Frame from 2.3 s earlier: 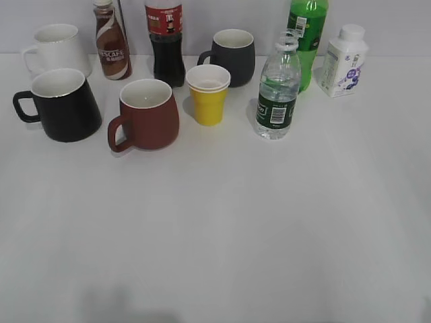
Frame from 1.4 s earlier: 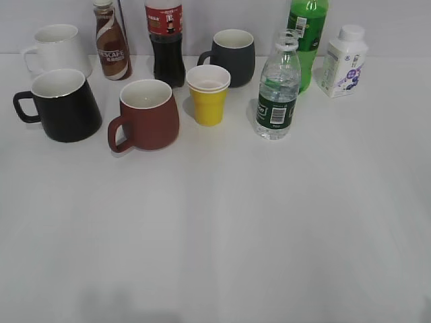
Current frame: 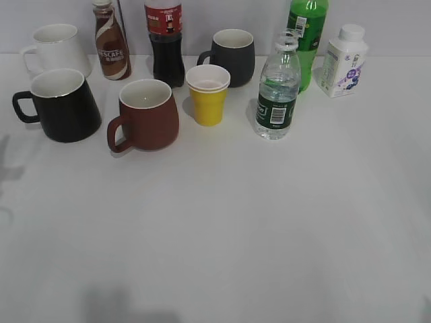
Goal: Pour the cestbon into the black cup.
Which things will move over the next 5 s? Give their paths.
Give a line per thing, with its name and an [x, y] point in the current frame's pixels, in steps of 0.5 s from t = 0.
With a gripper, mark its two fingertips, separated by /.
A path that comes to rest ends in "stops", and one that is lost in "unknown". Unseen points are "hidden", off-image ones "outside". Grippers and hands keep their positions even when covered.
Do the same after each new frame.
black mug: [63, 105] [63, 105] [64, 103] [65, 101] [50, 85] [36, 73] [33, 72] [34, 73] [37, 76] [56, 81] [135, 128]
clear water bottle with green label: [278, 90] [278, 90] [278, 90] [278, 90] [278, 90] [278, 90] [278, 90] [278, 90] [276, 87] [276, 74] [249, 46]
robot's left gripper: outside [0, 111]/[22, 112] [12, 109]/[31, 109] [40, 94]/[45, 95] [12, 58]/[17, 58] outside outside outside outside [18, 48]/[22, 49] [126, 90]/[130, 92]
robot's right gripper: outside outside outside outside outside [343, 83]/[369, 76] [376, 88]/[408, 85] [300, 109]/[341, 102] [262, 101]/[298, 95] [252, 101]/[277, 93] [241, 62]/[256, 25]

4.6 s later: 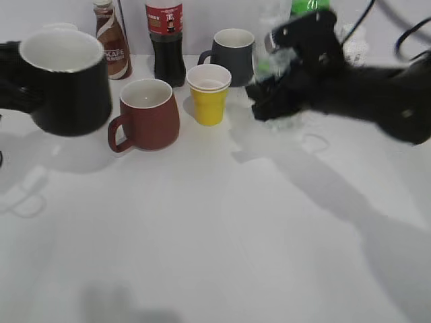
black mug: [65, 82] [153, 139] [165, 156] [166, 161] [168, 167] [168, 168] [166, 139] [62, 56] [66, 85] [69, 113] [70, 119]
clear water bottle with green label: [277, 67] [243, 40] [251, 57] [249, 50] [247, 42] [247, 36] [229, 26] [282, 24] [298, 38] [312, 51] [313, 51]
robot's left gripper: [36, 50]/[40, 51] [135, 97]/[139, 99] [148, 112]/[152, 115] [153, 116]/[156, 118] [155, 120]/[159, 122] [155, 119]/[158, 122] [146, 96]/[150, 98] [18, 28]/[22, 29] [24, 69]/[28, 69] [41, 99]/[45, 99] [25, 117]/[40, 117]
robot's right gripper: [252, 87]/[276, 72] [234, 67]/[246, 28] [235, 75]/[234, 34] [238, 72]/[229, 33] [243, 58]/[234, 19] [239, 49]/[235, 7] [202, 47]/[224, 14] [263, 23]/[292, 12] [287, 59]/[314, 49] [285, 56]/[313, 46] [285, 55]/[313, 46]

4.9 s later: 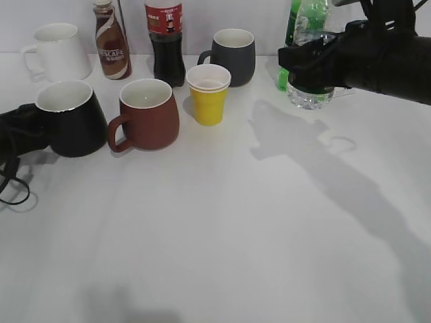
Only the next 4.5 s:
clear water bottle with green label: [312, 51] [313, 50] [305, 65] [292, 96] [291, 104] stops
robot's left gripper: [29, 113]/[43, 113] [18, 126]/[33, 126] [2, 132]/[20, 132] outside/[2, 113] outside outside stops
robot's right gripper: [285, 55]/[313, 46] [286, 55]/[314, 46] [281, 69]/[307, 62] [263, 115]/[292, 105] [286, 22]/[330, 4] [421, 6]/outside outside stops

